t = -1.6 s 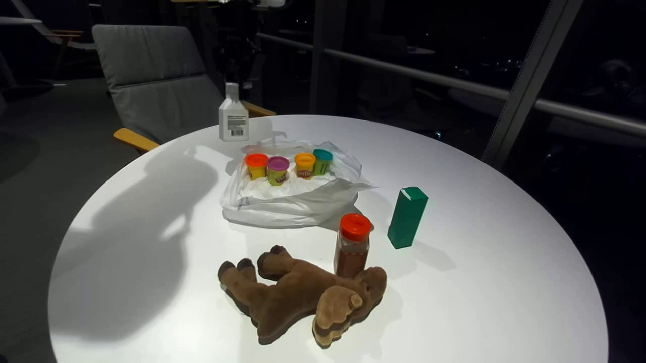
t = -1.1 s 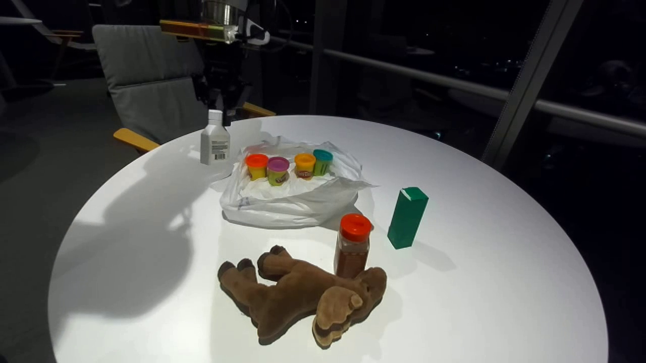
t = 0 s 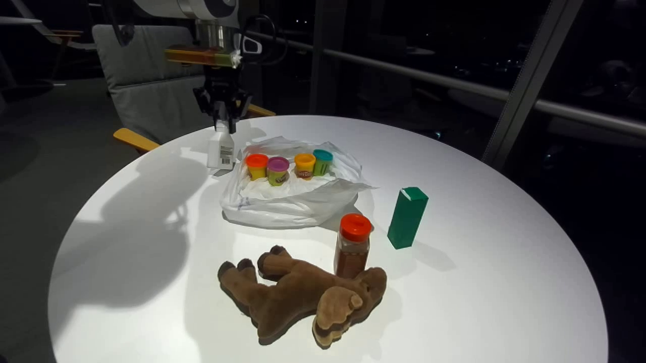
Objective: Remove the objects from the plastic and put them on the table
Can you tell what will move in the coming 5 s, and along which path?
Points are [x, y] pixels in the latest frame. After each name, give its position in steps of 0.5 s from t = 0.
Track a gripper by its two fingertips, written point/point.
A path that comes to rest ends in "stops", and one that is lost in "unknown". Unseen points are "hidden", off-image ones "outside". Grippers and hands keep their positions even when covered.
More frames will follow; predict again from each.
gripper: [233, 132]/[221, 131] [243, 130]/[216, 127] [248, 124]/[217, 121] [264, 102]/[235, 97] [293, 94]/[268, 89] [302, 130]/[277, 123] [310, 138]/[288, 128] [316, 149]/[296, 135] [308, 159]/[290, 143] [304, 168]/[287, 151] [314, 168]/[296, 152]

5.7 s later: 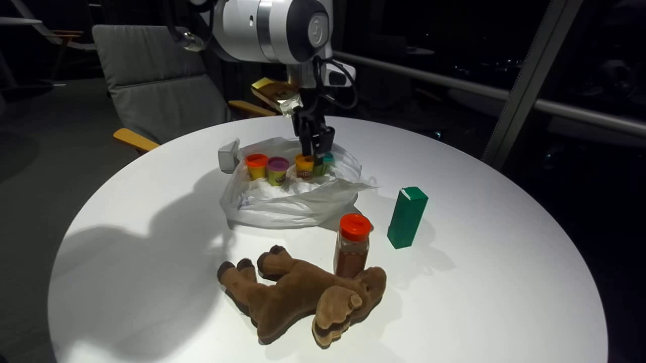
play-doh tub with orange lid: [305, 165] [305, 165] [305, 165] [305, 165] [305, 165] [305, 165] [306, 160] [301, 155] [279, 169] [239, 201] [216, 237]
gripper: [319, 165]/[308, 156] [314, 155]/[293, 141] [313, 156]/[292, 142] [312, 161]/[291, 147] [313, 164]/[292, 150] [312, 170]/[298, 159] [309, 169]/[300, 160] [317, 140]/[308, 132] [301, 149]/[292, 140] [241, 203]/[234, 190] [212, 243]/[206, 226]

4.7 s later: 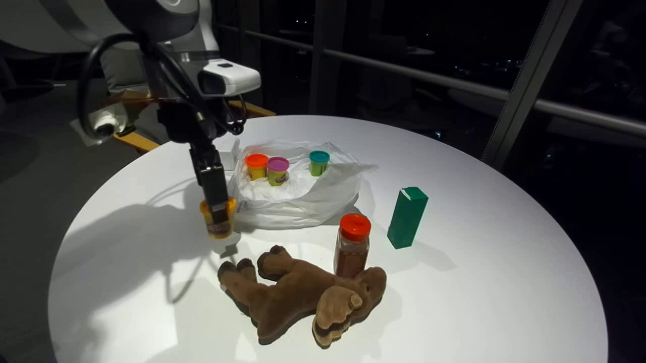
play-doh tub with orange lid: [219, 218] [216, 245] [230, 246] stops
gripper: [222, 219]/[216, 205] [219, 250]/[213, 231] [234, 254]/[224, 236] [245, 245]/[225, 217] [270, 162]/[246, 146] [294, 135]/[276, 119] [307, 154]/[286, 142] [320, 154]/[294, 145] [324, 160]/[297, 150] [327, 164]/[300, 155] [329, 165]/[308, 158]

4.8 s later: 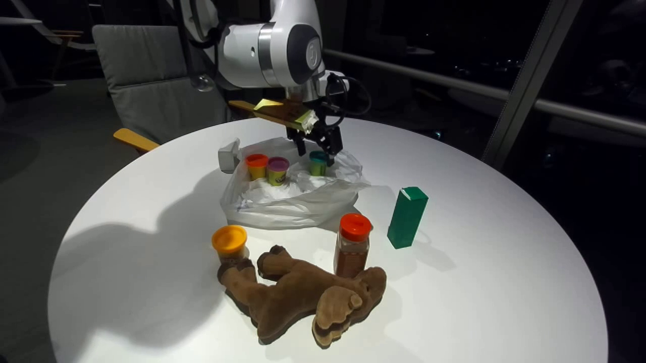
play-doh tub with teal lid: [319, 163] [317, 162] [291, 152] [264, 140] [239, 136] [218, 153] [198, 169] [187, 175] [188, 169] [192, 165] [193, 164]
gripper: [330, 165]/[303, 156] [327, 166]/[312, 161] [328, 160]/[315, 155] [291, 139]/[281, 135] [237, 136]/[229, 133] [218, 151]/[209, 146] [199, 171]/[187, 165] [201, 179]/[188, 174] [199, 170]/[184, 167] [204, 165]/[187, 161] [213, 164]/[186, 157]

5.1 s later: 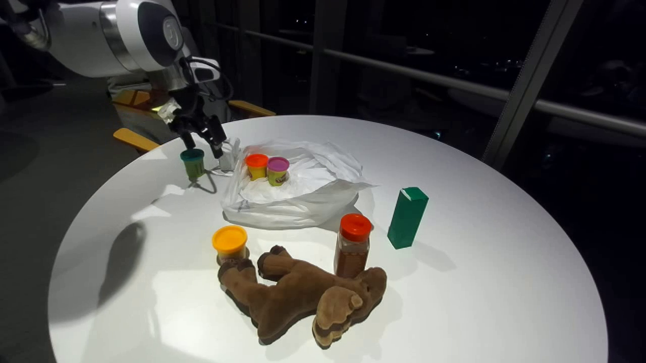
play-doh tub with purple lid: [278, 170] [278, 170] [278, 170] [278, 170] [278, 170] [278, 170] [279, 170] [281, 168] [273, 141] [220, 136] [178, 165]
gripper: [218, 156]/[192, 149] [242, 111]/[222, 101] [269, 127]/[259, 113] [268, 156]/[264, 137] [273, 168]/[272, 145] [274, 173]/[272, 150] [279, 175]/[277, 156] [283, 173]/[282, 160] [279, 140]/[276, 128] [222, 135]/[217, 124] [165, 169]/[158, 159]

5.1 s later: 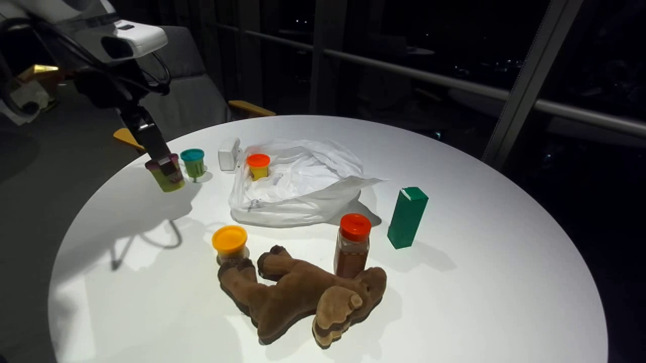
play-doh tub with purple lid: [167, 172] [179, 181] [185, 182] stops
gripper: [171, 171]/[163, 161] [193, 181]/[181, 169] [191, 182]/[178, 170] [214, 159]/[191, 139] [269, 137]/[251, 116] [302, 160]/[289, 135] [281, 172]/[272, 149] [279, 173]/[270, 151] [273, 176]/[264, 156] [267, 174]/[261, 154] [267, 172]/[265, 154]

